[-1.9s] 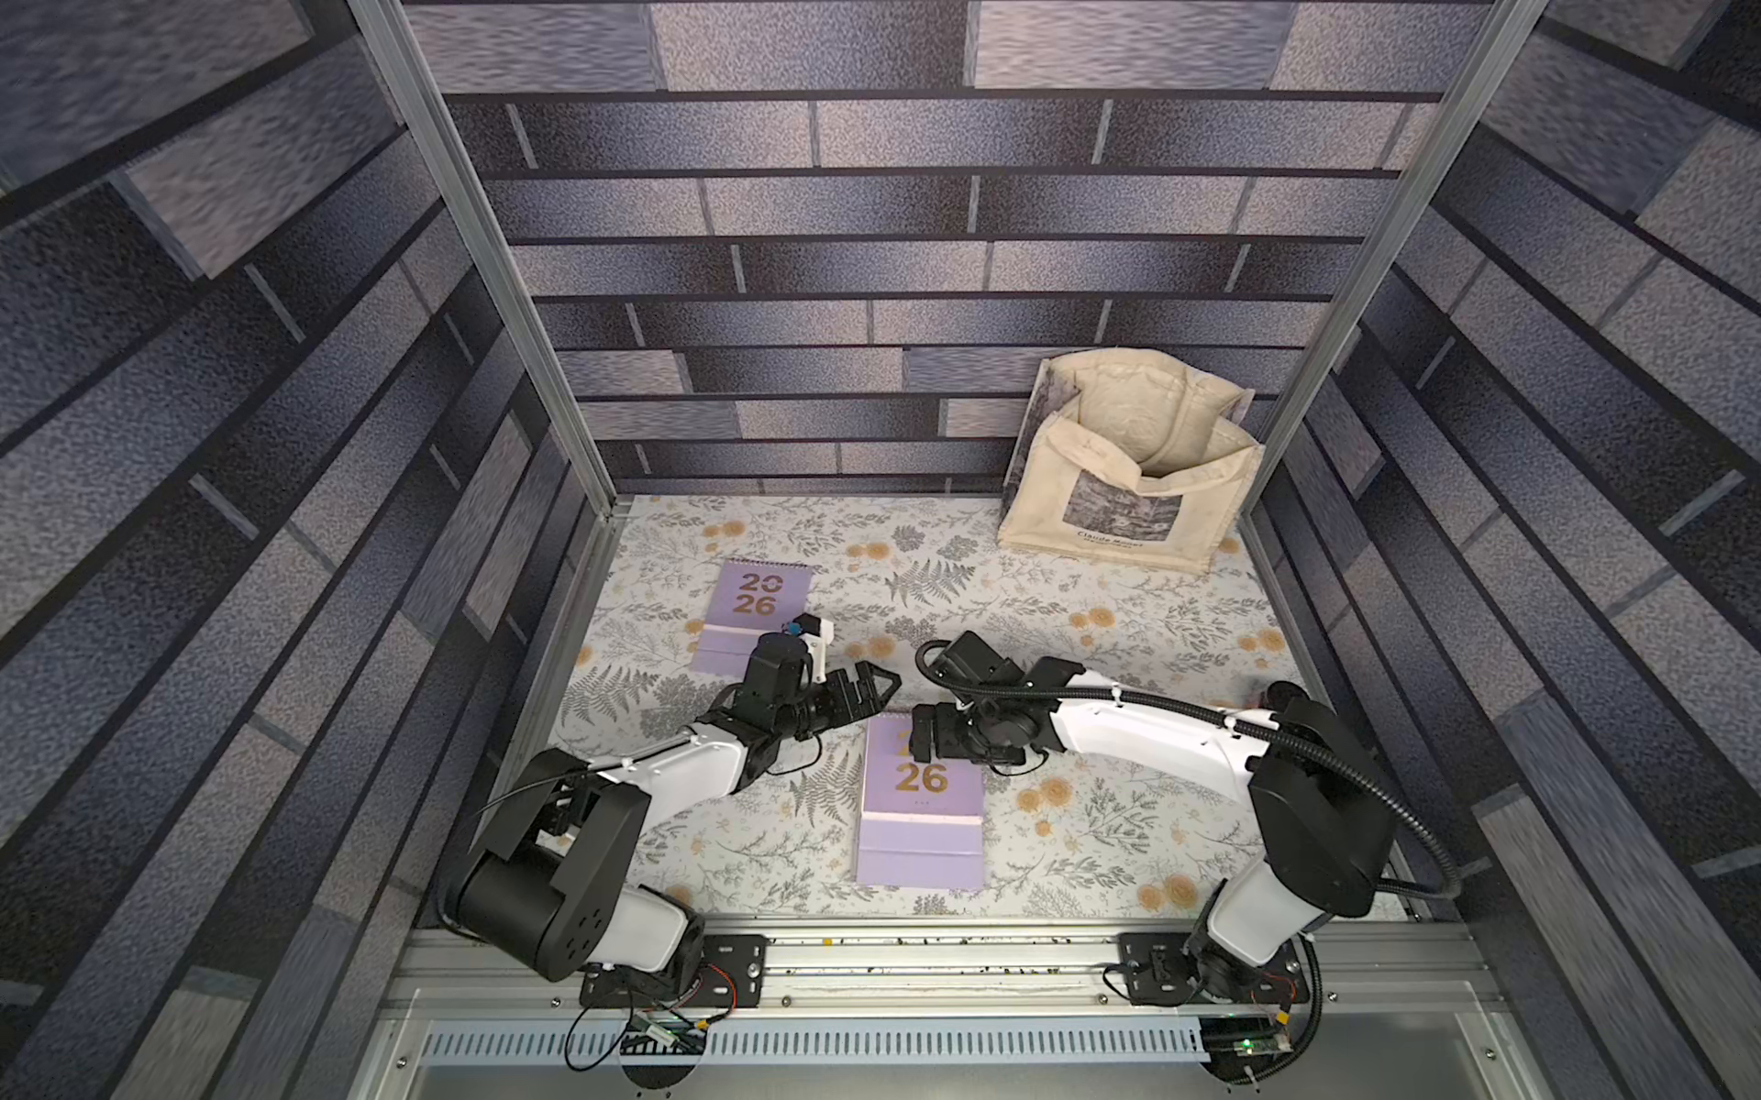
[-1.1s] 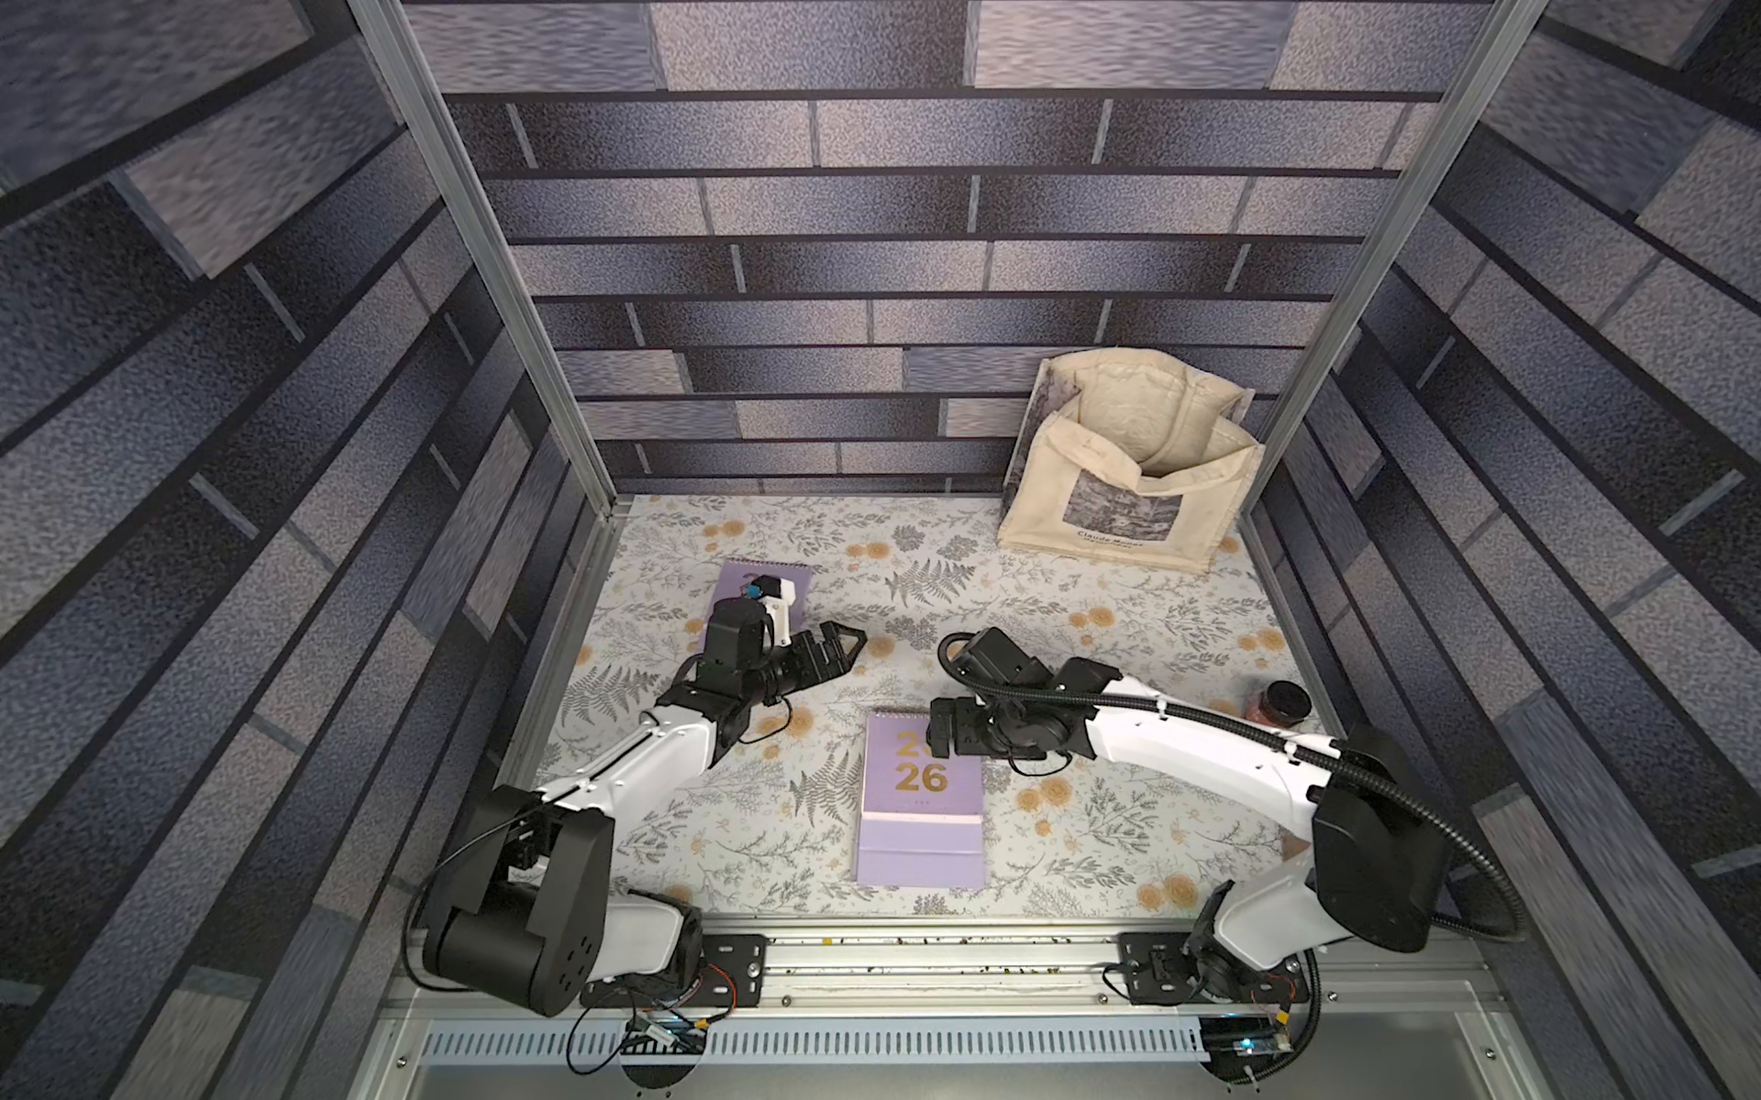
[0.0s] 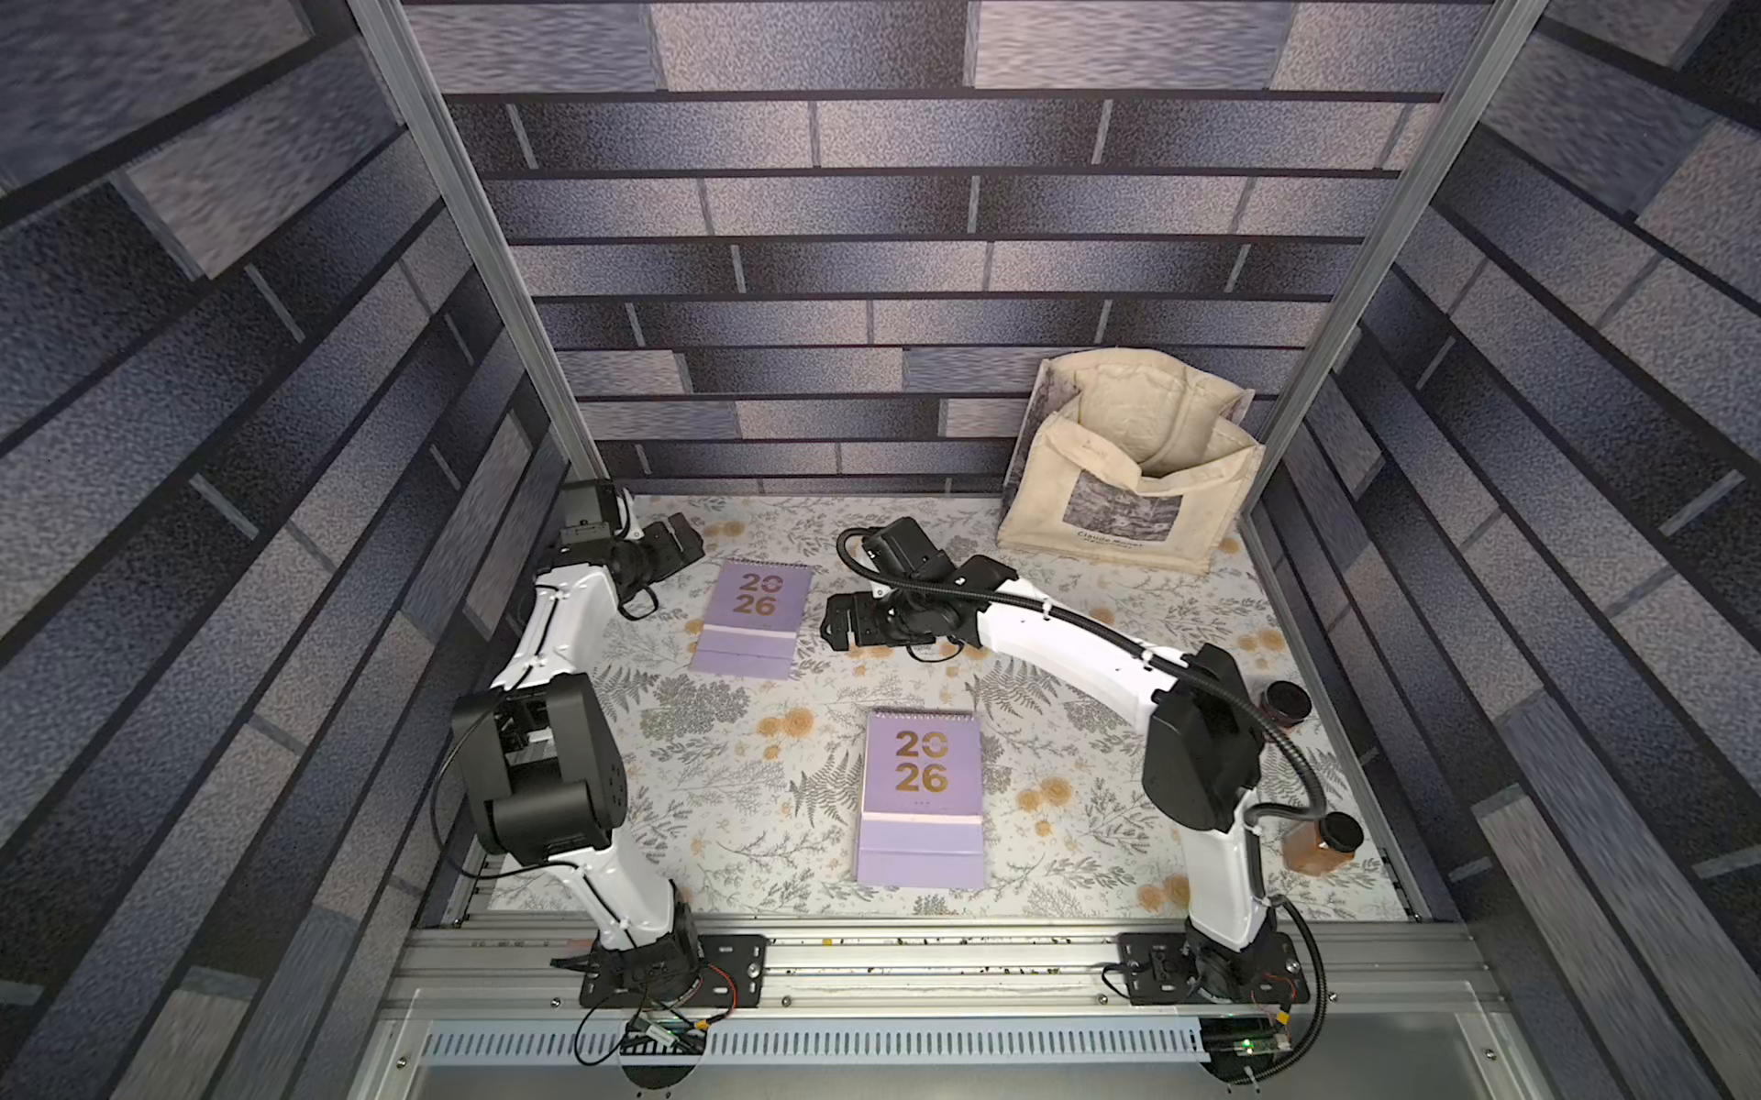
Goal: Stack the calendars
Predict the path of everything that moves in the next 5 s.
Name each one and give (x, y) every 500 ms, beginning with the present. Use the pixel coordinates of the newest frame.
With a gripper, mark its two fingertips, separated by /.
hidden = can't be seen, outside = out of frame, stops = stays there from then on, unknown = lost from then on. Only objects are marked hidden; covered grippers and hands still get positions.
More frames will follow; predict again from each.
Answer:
purple 2026 desk calendar: (754, 619) (754, 619) (754, 619) (772, 624) (787, 626) (795, 623) (804, 620) (832, 630) (868, 646) (904, 661) (938, 728)
robot's left gripper: (643, 572)/(696, 540) (662, 596)/(712, 568) (684, 598)/(736, 575) (729, 605)/(777, 588) (759, 603)/(804, 587) (764, 602)/(807, 584) (770, 601)/(811, 582) (783, 607)/(822, 587) (770, 580)/(811, 557) (805, 589)/(846, 582) (835, 618)/(878, 622)
robot's right gripper: (828, 627)/(889, 624) (793, 629)/(848, 625) (788, 619)/(840, 620) (796, 613)/(847, 618) (815, 597)/(865, 608) (816, 595)/(857, 611) (815, 601)/(844, 615) (816, 601)/(826, 606) (831, 596)/(836, 598) (897, 614)/(902, 617) (947, 716)/(952, 717)

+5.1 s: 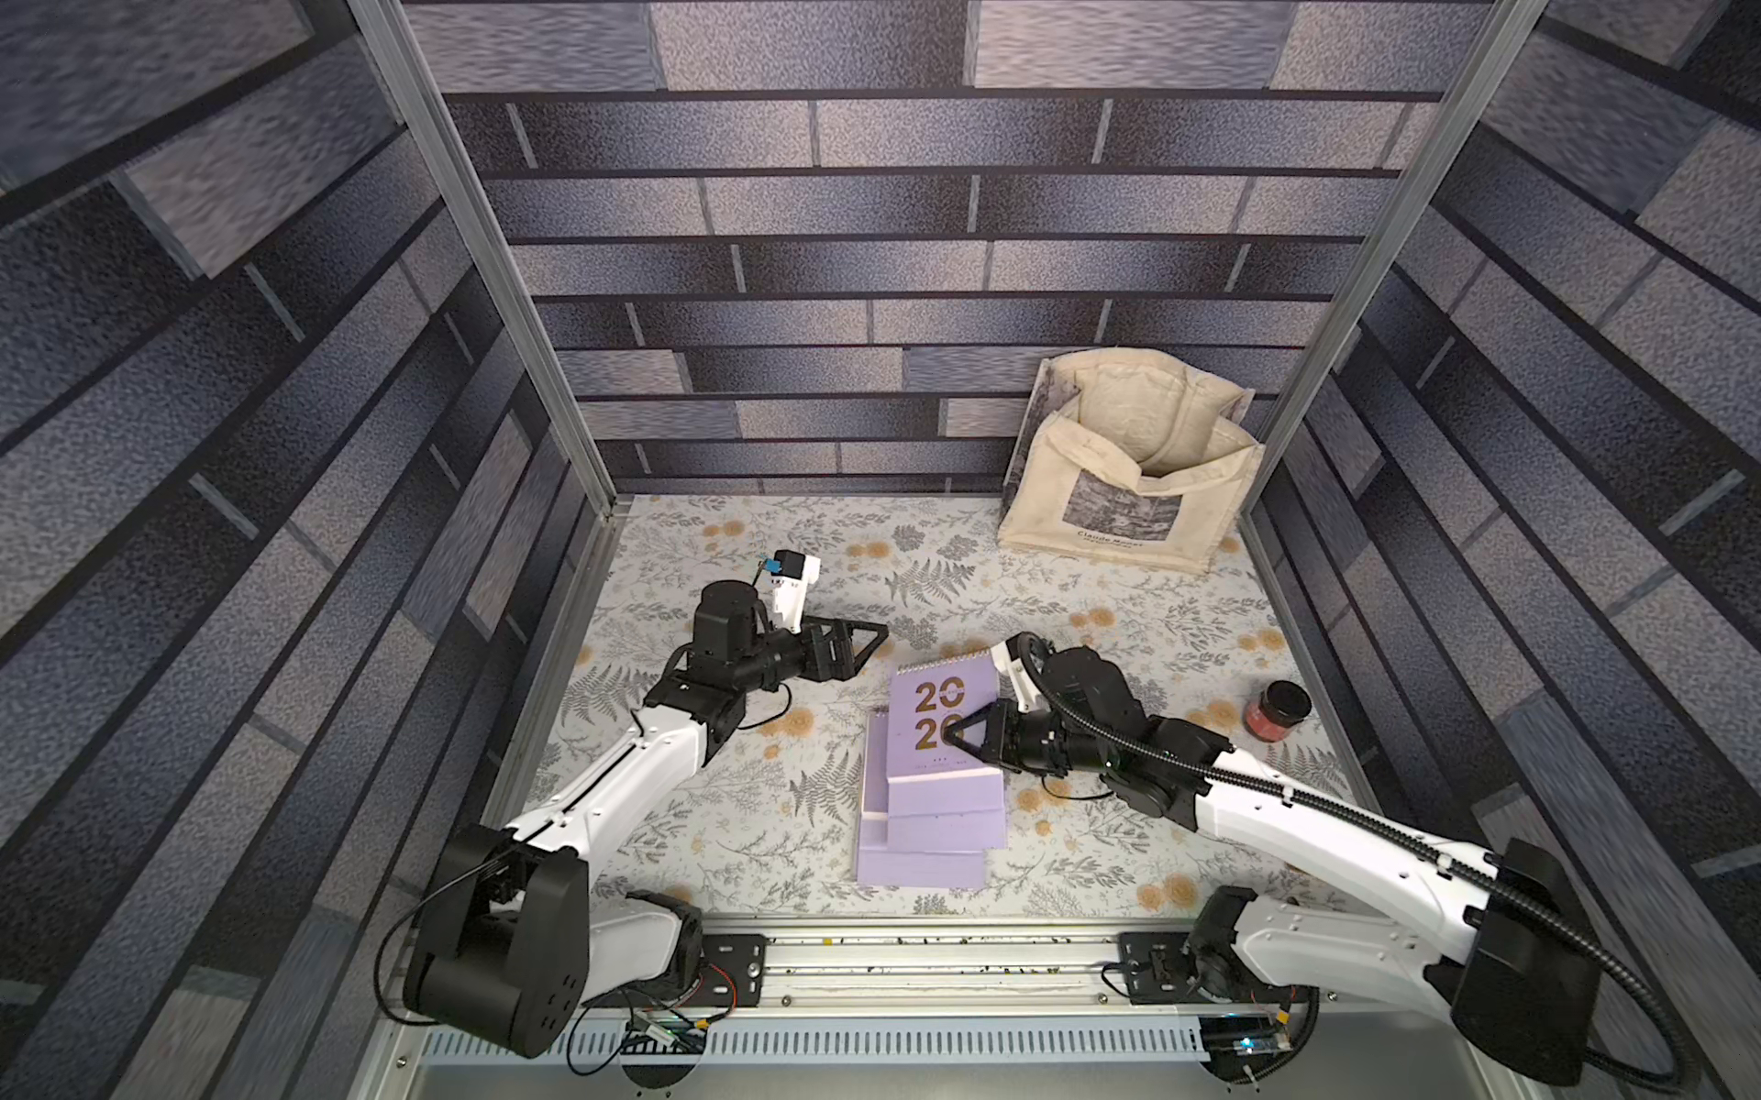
purple 2026 desk calendar: (947, 751) (930, 784) (925, 784) (920, 786) stops
robot's right gripper: (946, 734)/(951, 735) (929, 768)/(934, 770) (925, 769)/(930, 771) (923, 772)/(928, 774) (923, 773)/(932, 777) (933, 784)/(959, 795) (933, 777)/(974, 791) (924, 765)/(977, 782) (936, 774)/(998, 792) (940, 789)/(1003, 805) (927, 821)/(993, 834)

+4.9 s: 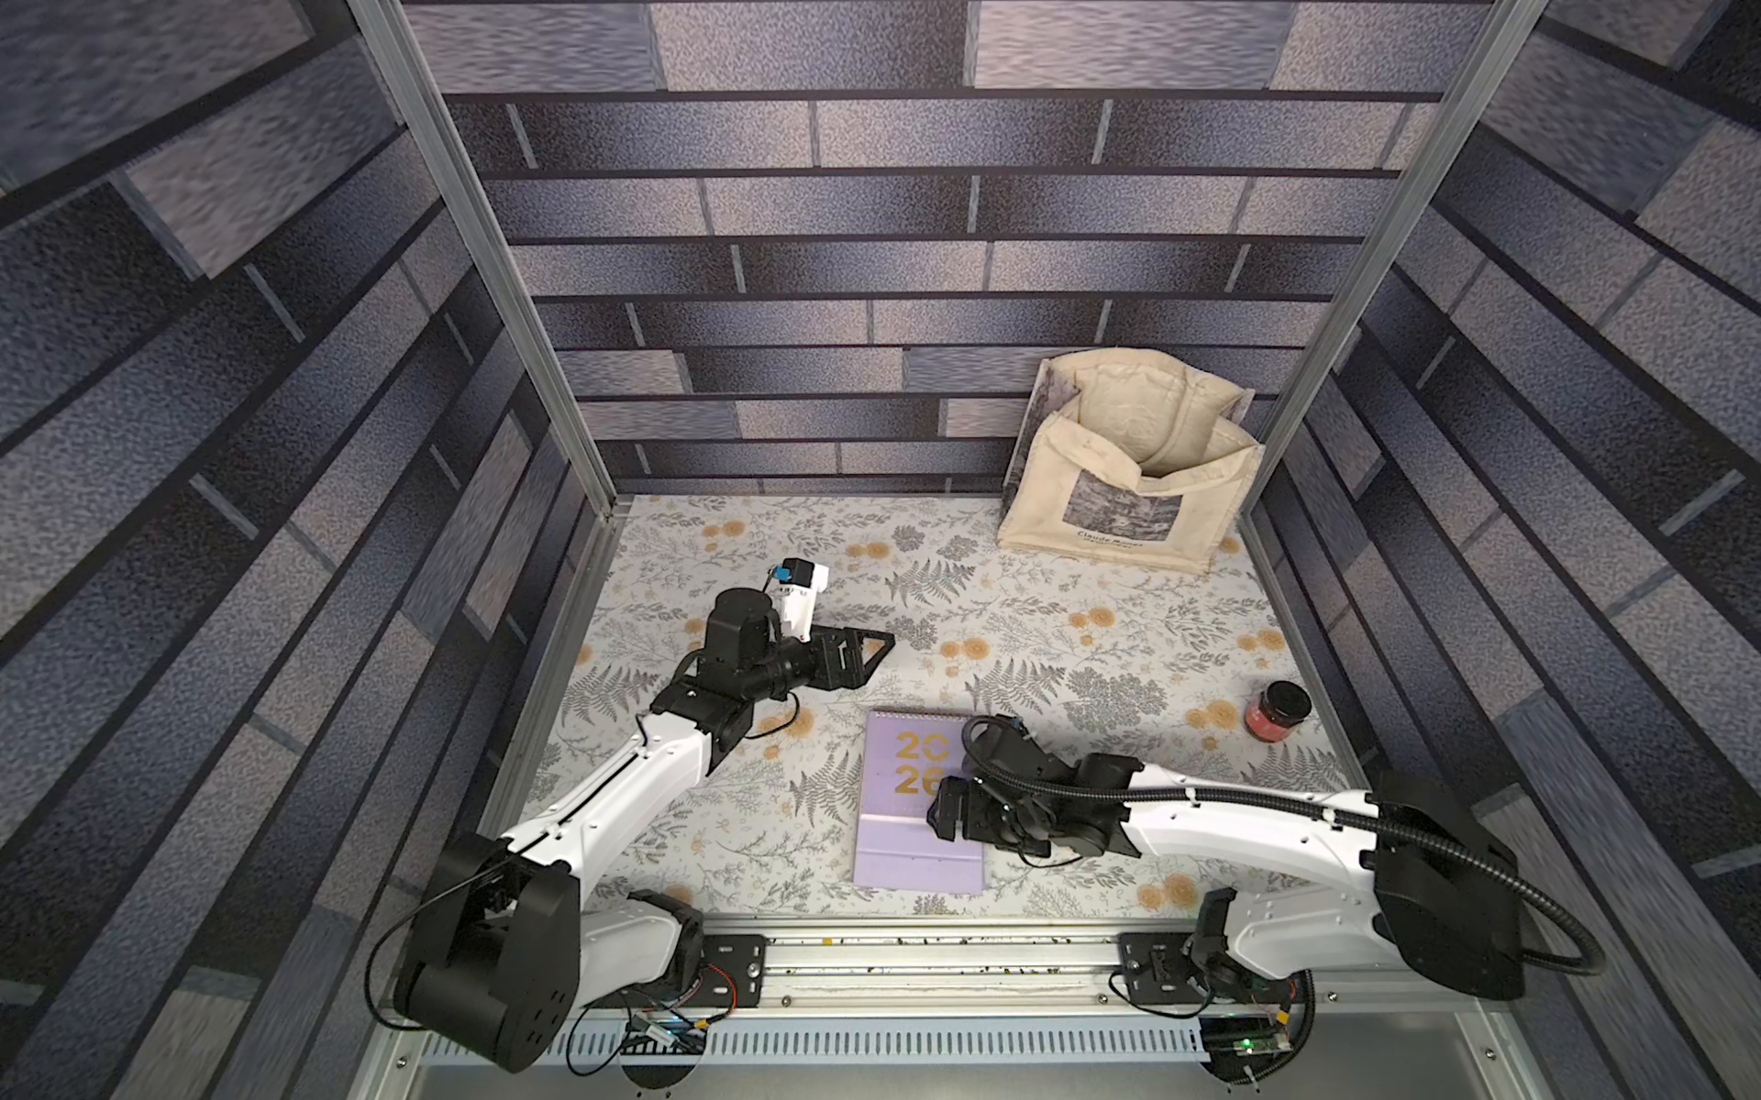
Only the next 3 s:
robot's left gripper: (846, 636)/(893, 641) (842, 638)/(891, 642) (831, 635)/(880, 637) (707, 623)/(770, 610) (658, 648)/(724, 632) stops
robot's right gripper: (930, 817)/(995, 830) (912, 824)/(978, 836) (914, 814)/(980, 826) (1016, 692)/(1081, 702) (1100, 633)/(1166, 641) (1117, 644)/(1180, 650) (1115, 643)/(1178, 647)

